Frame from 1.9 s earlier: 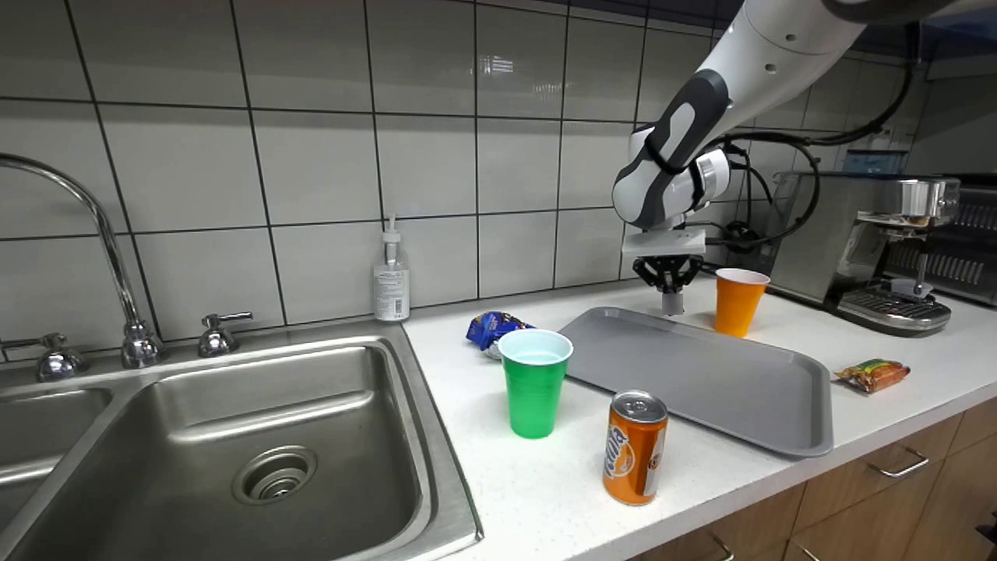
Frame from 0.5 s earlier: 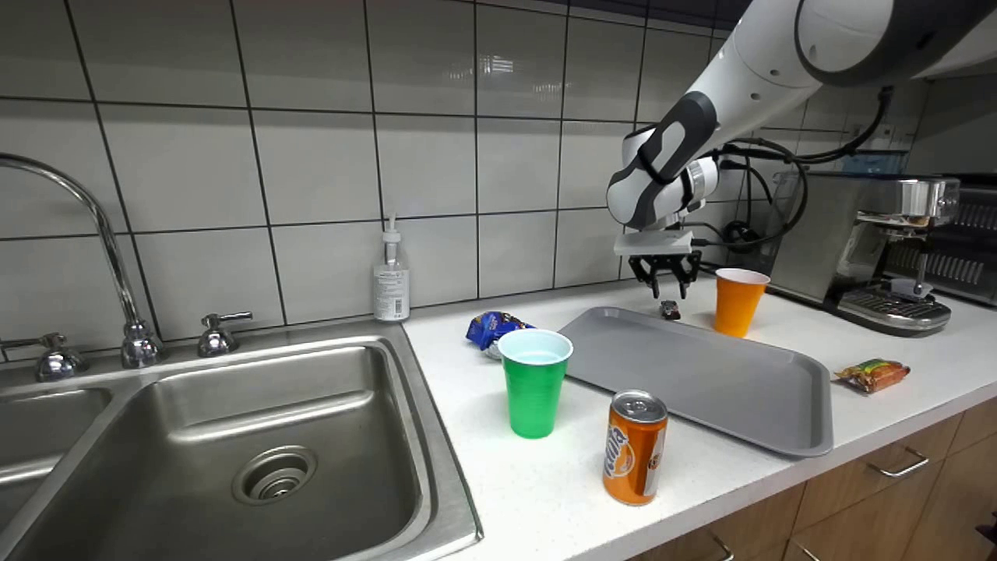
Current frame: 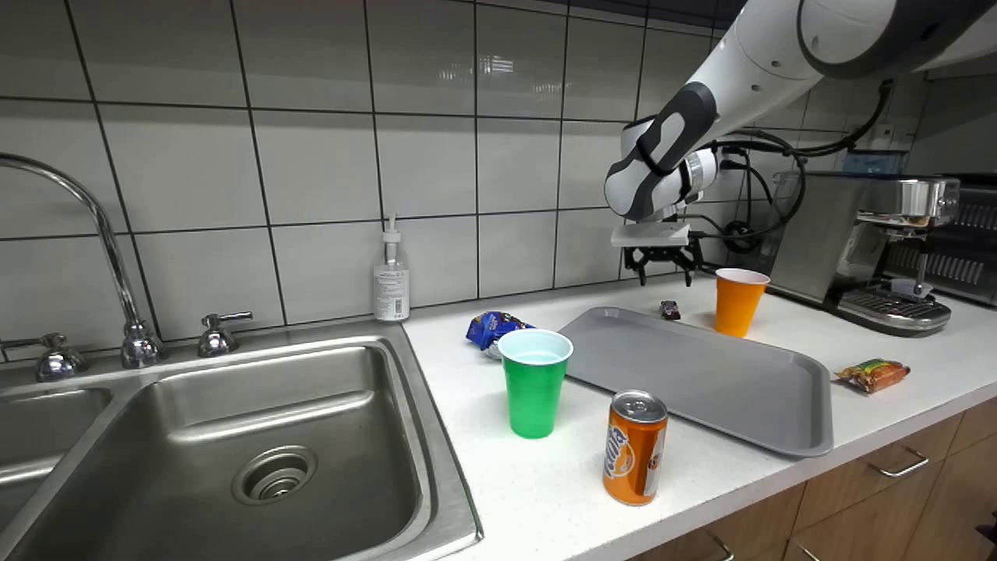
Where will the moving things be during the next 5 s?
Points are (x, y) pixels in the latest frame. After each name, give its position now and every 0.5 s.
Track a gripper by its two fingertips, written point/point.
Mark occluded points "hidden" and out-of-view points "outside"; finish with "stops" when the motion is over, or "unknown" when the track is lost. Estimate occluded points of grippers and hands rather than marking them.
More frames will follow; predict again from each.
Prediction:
orange plastic cup: (738, 302) (738, 302) (738, 302) (738, 302) (738, 302) (738, 302) (740, 301) (742, 299) (739, 284) (708, 281) (678, 291)
gripper: (689, 284)/(646, 285) (688, 269)/(645, 270) (695, 260)/(651, 260) (716, 261)/(670, 261) (739, 267)/(691, 266) (752, 277)/(705, 275) (736, 279)/(717, 277) (730, 275)/(727, 274) (726, 258)/(723, 258) (693, 253)/(691, 253) (649, 264)/(647, 264)

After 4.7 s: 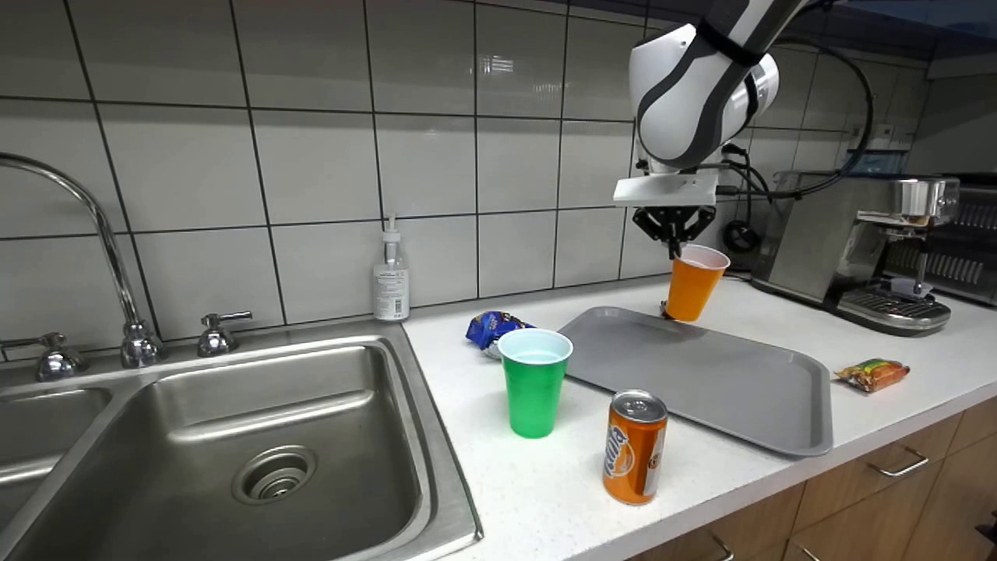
orange plastic cup: (695, 282) (669, 296) (644, 310) (629, 316) stops
gripper: (678, 257)/(675, 257) (639, 269)/(637, 269) (624, 283)/(621, 283) (628, 278)/(599, 278) (620, 267)/(569, 268) (601, 252)/(549, 256) (589, 252)/(536, 258) (584, 257)/(529, 265) (597, 253)/(539, 263) (622, 256)/(560, 267) (637, 268)/(571, 279)

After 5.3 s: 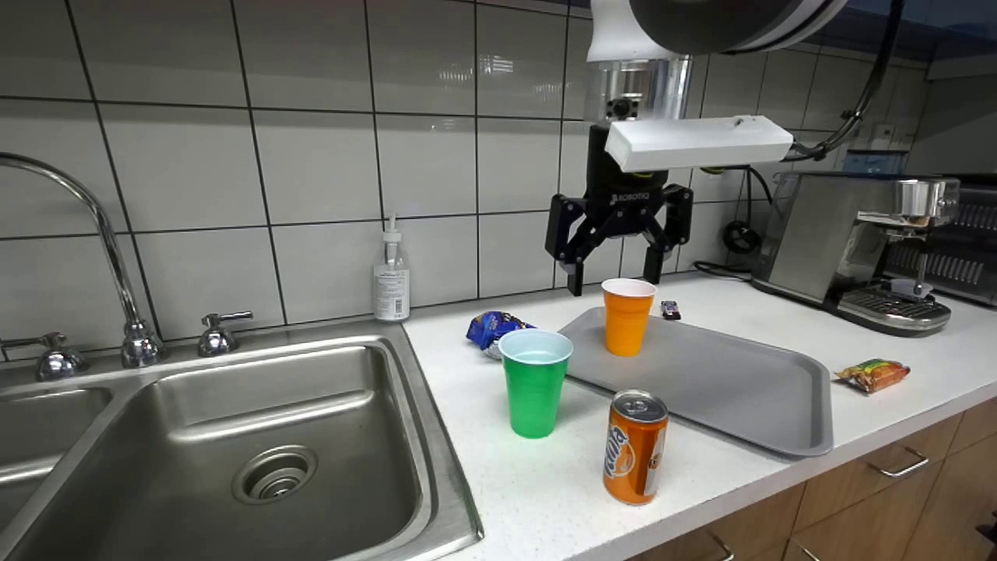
orange Fanta can: (634, 447) (634, 447) (634, 447) (634, 447) (634, 447) (634, 447) (634, 447) (634, 446) (631, 435) (626, 404) (625, 372)
gripper: (646, 279)/(578, 292) (655, 298)/(586, 316) (658, 320)/(588, 343) (665, 350)/(596, 375) (668, 370)/(599, 395) (667, 388)/(599, 414) (669, 401)/(601, 428) (661, 418)/(611, 439) (654, 410)/(609, 428) (648, 380)/(604, 395) (646, 348)/(601, 360)

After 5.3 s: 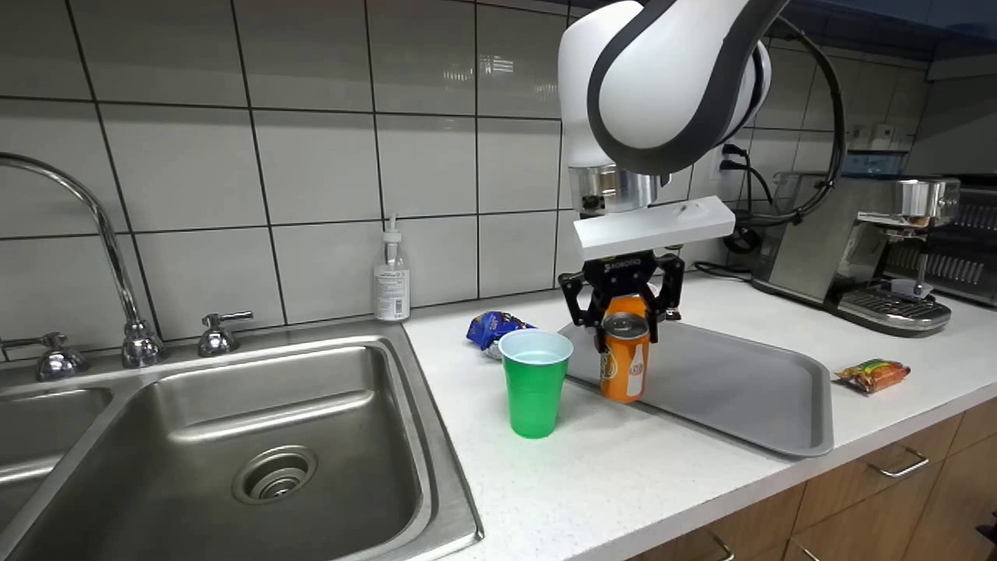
orange Fanta can: (625, 358) (645, 348) (667, 346) (678, 359) stops
gripper: (648, 338)/(603, 348) (668, 330)/(623, 338) (692, 330)/(649, 336) (702, 343)/(660, 348) (713, 332)/(654, 339) (723, 309)/(663, 314) (751, 285)/(689, 287) (797, 285)/(731, 284) (845, 291)/(774, 287) (888, 301)/(812, 296) (900, 321)/(825, 310)

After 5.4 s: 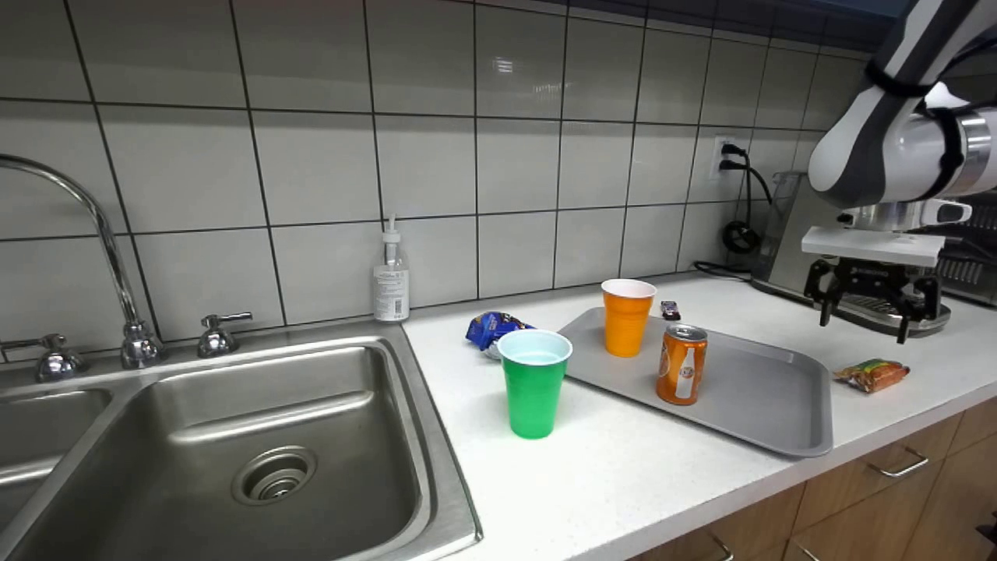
orange and green snack bar: (872, 374) (872, 374) (872, 374) (871, 374) (871, 368) (844, 351) (806, 330) (769, 308) (731, 322) (730, 340) (735, 358)
gripper: (901, 339)/(829, 325) (891, 359)/(823, 343) (895, 374)/(827, 357) (887, 381)/(832, 366) (882, 380)/(851, 371) (880, 351)/(849, 344) (839, 322)/(810, 316) (787, 314)/(759, 310) (744, 330)/(716, 326) (743, 353)/(714, 350) (753, 366)/(723, 363)

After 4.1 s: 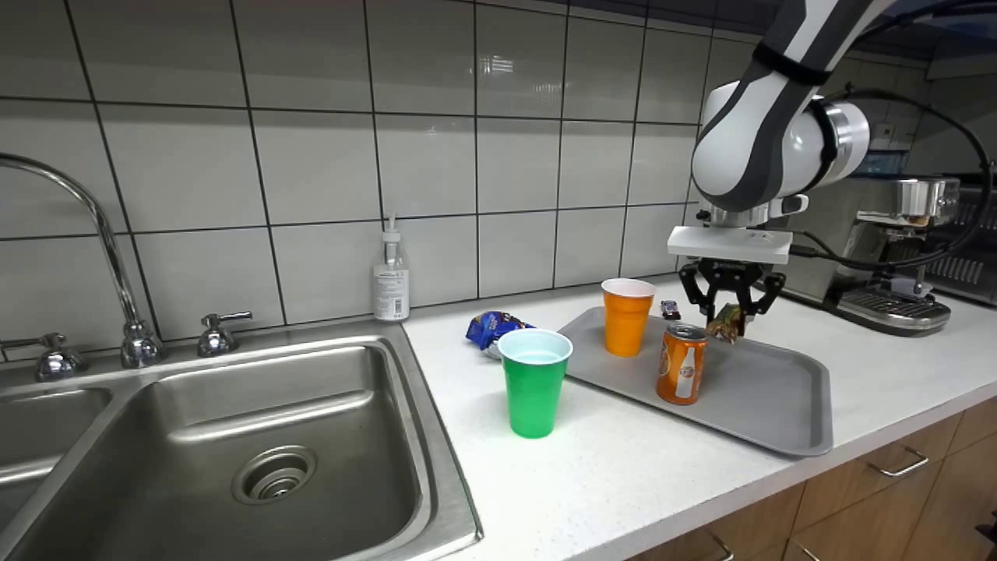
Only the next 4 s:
orange and green snack bar: (726, 324) (731, 343) (736, 360) (740, 368) (744, 376) stops
gripper: (741, 333)/(713, 329) (745, 356)/(716, 353) (756, 366)/(721, 363) (769, 348)/(704, 343) (766, 317)/(702, 313) (753, 288)/(690, 286) (735, 265)/(672, 263) (719, 241)/(658, 241) (716, 221)/(656, 222)

